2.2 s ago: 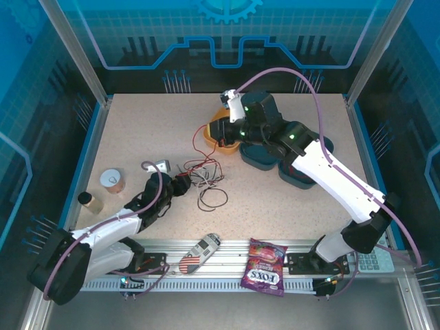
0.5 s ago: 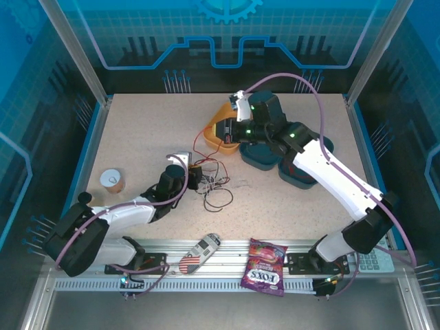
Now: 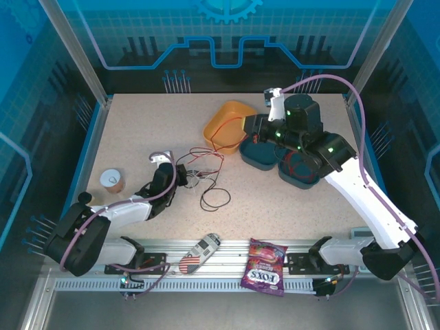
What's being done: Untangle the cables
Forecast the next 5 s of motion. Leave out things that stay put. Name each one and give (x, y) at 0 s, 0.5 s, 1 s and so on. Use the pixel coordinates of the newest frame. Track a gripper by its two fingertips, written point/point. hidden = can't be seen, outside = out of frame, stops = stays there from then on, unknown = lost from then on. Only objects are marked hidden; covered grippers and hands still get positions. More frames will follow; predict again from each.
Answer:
red cable: (224, 141) (245, 138) (257, 142) (266, 150) (263, 156) (255, 156) (250, 153) (248, 152) (248, 151) (248, 150) (257, 152)
red cable: (208, 159) (232, 166) (246, 164) (251, 168) (253, 178) (251, 182) (249, 181) (248, 177) (247, 171) (246, 166) (242, 169)
robot's left gripper: (177, 167)/(181, 166) (169, 170)/(172, 169) (167, 172)/(170, 171) (163, 176)/(166, 174) (158, 169)/(176, 162) (169, 161)/(189, 160) (211, 161)/(222, 170) (232, 154)/(236, 162) (237, 160)/(240, 167) (237, 164)/(239, 167) (233, 171)/(234, 172)
robot's right gripper: (244, 121)/(244, 121) (270, 122)/(270, 122) (283, 126)/(284, 126) (290, 131)/(291, 131) (270, 144)/(270, 144) (265, 138)/(265, 138) (253, 136)/(253, 136) (252, 135)/(253, 135) (253, 134)/(253, 134) (253, 133)/(254, 133) (264, 134)/(265, 134)

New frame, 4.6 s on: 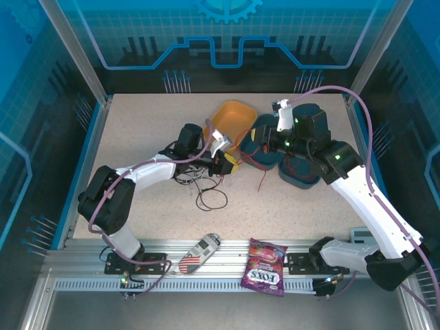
red cable: (247, 150) (259, 153) (263, 156) (263, 159) (263, 159) (262, 157) (261, 156) (261, 156) (261, 155) (271, 153) (287, 146)
red cable: (246, 165) (241, 170) (241, 177) (245, 184) (245, 184) (246, 181) (248, 182) (250, 183) (252, 184) (251, 183) (250, 180)
robot's left gripper: (237, 165)/(238, 167) (233, 172)/(233, 173) (226, 172)/(227, 174) (224, 172)/(225, 175) (213, 170)/(217, 175) (204, 171)/(211, 183) (209, 172)/(214, 184) (219, 172)/(222, 181) (224, 175)/(227, 183) (227, 180)/(227, 181) (224, 180)/(224, 180)
robot's right gripper: (254, 133)/(254, 133) (267, 135)/(268, 135) (273, 143)/(273, 143) (270, 145)/(270, 145) (268, 146)/(269, 146) (267, 141)/(268, 141) (266, 141)/(266, 141) (265, 140)/(266, 140) (265, 140)/(265, 140) (269, 141)/(270, 141) (296, 123)/(296, 123)

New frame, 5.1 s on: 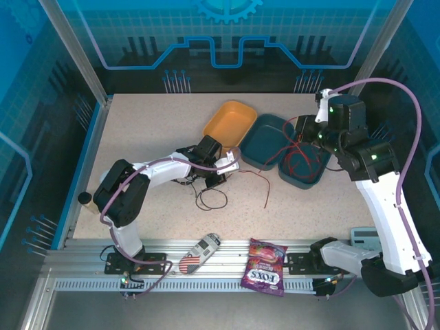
red cable: (291, 144) (312, 142) (316, 148) (312, 152) (309, 156) (305, 160) (305, 159) (304, 160) stops
robot's left gripper: (224, 180)/(224, 180) (219, 164)/(227, 182) (205, 154)/(222, 173) (196, 156)/(217, 168) (195, 158)/(216, 170) (194, 158)/(215, 170) (194, 158)/(215, 169) (194, 160)/(215, 171) (193, 161)/(214, 172) stops
robot's right gripper: (300, 121)/(300, 121) (315, 115)/(315, 115) (318, 118)/(319, 118) (297, 133)/(298, 133) (310, 144)/(310, 145) (308, 148)/(309, 148) (310, 138)/(321, 142) (301, 138)/(314, 141) (284, 156)/(294, 157) (287, 160)/(288, 160) (297, 167)/(298, 167)

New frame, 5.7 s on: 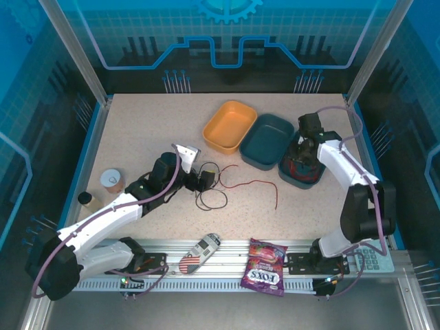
red cable: (250, 183) (250, 183) (250, 183) (250, 184) (257, 195) (259, 184) (261, 173) (284, 154) (310, 142) (312, 148) (303, 160)
robot's left gripper: (190, 162)/(212, 173) (180, 163)/(204, 168) (162, 165)/(186, 161) (161, 168)/(184, 163) (161, 168)/(184, 163) (161, 168)/(184, 164) (162, 168)/(185, 164) stops
robot's right gripper: (290, 157)/(299, 159) (259, 161)/(273, 159) (241, 189)/(252, 181) (237, 188)/(246, 181) (242, 190)/(244, 189) (239, 178)/(240, 177) (244, 157)/(245, 157) (279, 126)/(280, 126) (312, 113)/(312, 113) (309, 132)/(309, 132) (302, 149)/(302, 149)

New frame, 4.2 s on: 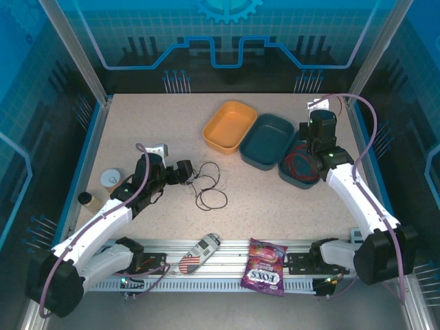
red cable: (320, 138) (306, 155) (302, 161) stops
robot's left gripper: (165, 168)/(188, 164) (165, 168)/(188, 165) (166, 168)/(188, 165) (166, 168)/(188, 165) (166, 168)/(188, 165) (165, 167)/(188, 164) (165, 169)/(187, 165) (163, 173)/(184, 165) (166, 178)/(185, 168) stops
robot's right gripper: (316, 118)/(316, 118) (306, 138)/(306, 138) (300, 156)/(300, 156) (298, 159)/(301, 160) (297, 152)/(309, 153) (290, 143)/(316, 147) (267, 148)/(292, 147) (223, 170)/(244, 162) (213, 171)/(227, 167) (217, 172)/(232, 169) (218, 174)/(234, 171)

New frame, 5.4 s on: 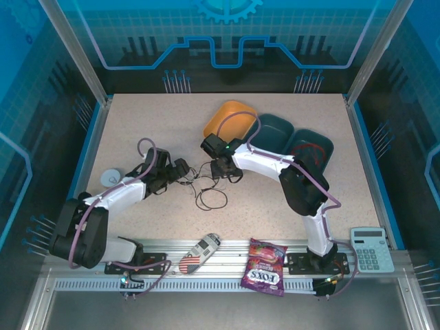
white cable: (201, 180) (201, 180) (201, 180) (201, 180) (201, 180) (201, 180) (201, 180) (201, 180) (201, 180) (202, 173) (203, 164)
robot's left gripper: (164, 179)/(183, 168) (163, 184)/(182, 173) (162, 185)/(182, 174) (163, 185)/(182, 173) (163, 185)/(182, 173) (163, 184)/(182, 173) (163, 184)/(182, 173) (163, 184)/(182, 173) (163, 184)/(182, 174) (171, 180)/(179, 175) (173, 180)/(180, 175)
robot's right gripper: (219, 174)/(232, 172) (217, 172)/(232, 170) (213, 171)/(229, 169) (220, 175)/(229, 174) (225, 180)/(235, 178) (224, 182)/(235, 181) (219, 180)/(231, 178) (218, 180)/(230, 177) (227, 183)/(227, 183) (224, 163)/(225, 163) (231, 141)/(231, 140)

